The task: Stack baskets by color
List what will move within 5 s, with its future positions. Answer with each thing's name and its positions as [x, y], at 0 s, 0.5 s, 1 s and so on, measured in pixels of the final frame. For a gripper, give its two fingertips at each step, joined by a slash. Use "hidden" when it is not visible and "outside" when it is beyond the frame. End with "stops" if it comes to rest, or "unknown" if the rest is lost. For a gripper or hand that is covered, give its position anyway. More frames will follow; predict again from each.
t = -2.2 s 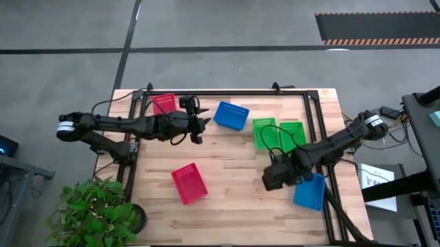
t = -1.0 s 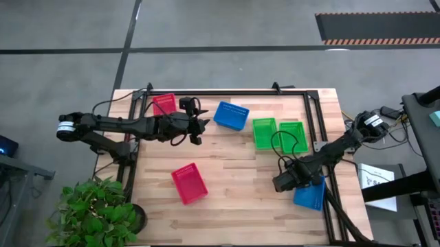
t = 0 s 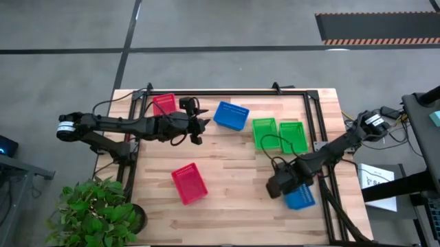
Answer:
blue plastic basket: [298, 191] [277, 165] [261, 134] [247, 120] [236, 113] [233, 112] stops
robot's left gripper: [208, 110]/[210, 118] [208, 112]/[209, 120] [204, 111]/[205, 119] [197, 108]/[199, 116] [196, 107]/[198, 115] [196, 107]/[198, 115] [196, 107]/[198, 115] [196, 107]/[198, 115] [198, 109]/[201, 117] stops
robot's right gripper: [284, 195]/[284, 195] [263, 176]/[263, 176] [254, 144]/[254, 144] [237, 124]/[237, 124] [232, 117]/[232, 117] [230, 117]/[230, 117] [229, 118]/[230, 115] [226, 121]/[227, 118] [227, 136]/[228, 135] [236, 138]/[237, 137] [247, 136]/[247, 135]

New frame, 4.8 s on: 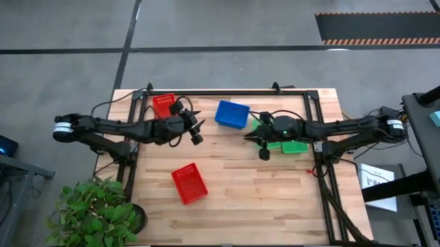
red plastic basket: [165, 108] [165, 108] [165, 108] [165, 108] [165, 109] [165, 109] [170, 109] [179, 114] [193, 134] [192, 153] [191, 163]
robot's left gripper: [201, 112]/[205, 119] [186, 112]/[191, 118] [174, 119]/[175, 126] [171, 116]/[172, 123] [172, 118]/[173, 124] [172, 123]/[172, 123] [175, 119]/[175, 119] [190, 128]/[190, 128] [206, 146]/[206, 146] [202, 163]/[202, 163] [196, 186]/[196, 186]
robot's right gripper: [243, 137]/[244, 136] [251, 135]/[251, 134] [252, 136]/[252, 135] [252, 137]/[252, 135] [252, 137]/[252, 135] [252, 137]/[252, 135] [255, 139]/[255, 137] [254, 135]/[254, 134] [256, 133]/[256, 132] [258, 131]/[258, 130] [258, 130]/[258, 129]

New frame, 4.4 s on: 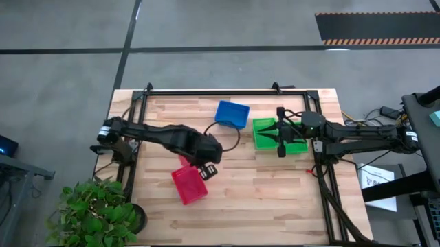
red plastic basket: [192, 151] [191, 161] [190, 172] [190, 178] [190, 181] stops
robot's left gripper: [206, 160]/[206, 160] [195, 185]/[195, 185] [197, 191]/[197, 191] [203, 192]/[203, 192] [202, 195]/[202, 195] [200, 197]/[200, 197] [201, 197]/[201, 198] [200, 195]/[203, 201] [200, 197]/[200, 198] stops

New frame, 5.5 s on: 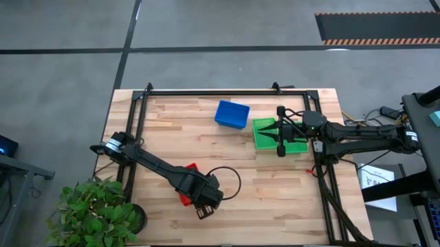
green plastic basket: [265, 133] [265, 133] [265, 133] [265, 133] [265, 133] [265, 133] [265, 133] [265, 133] [265, 134] [270, 131] [289, 132]
robot's left gripper: [201, 194]/[203, 201] [198, 195]/[198, 195] [213, 196]/[213, 196] [213, 184]/[213, 184] [198, 166]/[198, 166] [194, 144]/[194, 144] [194, 136]/[194, 136] stops
robot's right gripper: [258, 131]/[258, 130] [258, 131]/[258, 130] [258, 134]/[258, 133] [260, 126]/[260, 125] [261, 121]/[261, 120] [262, 135]/[262, 134] [274, 144]/[274, 143] [269, 151]/[268, 144] [265, 152]/[264, 149] [266, 148]/[266, 148] [286, 144]/[286, 144]

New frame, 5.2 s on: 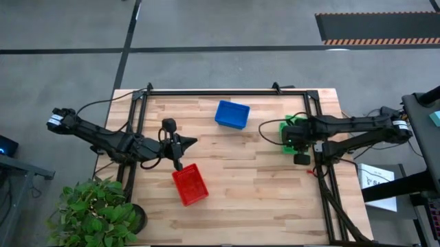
robot's left gripper: [197, 139]/[197, 139] [197, 138]/[197, 138] [197, 138]/[197, 138] [197, 150]/[197, 150] [178, 161]/[178, 161] [172, 158]/[172, 158] stops
robot's right gripper: [294, 146]/[294, 146] [292, 147]/[292, 145] [288, 148]/[288, 143] [265, 146]/[266, 143] [262, 132]/[262, 131] [275, 133]/[275, 132] [283, 134]/[283, 133] [278, 141]/[278, 140] stops

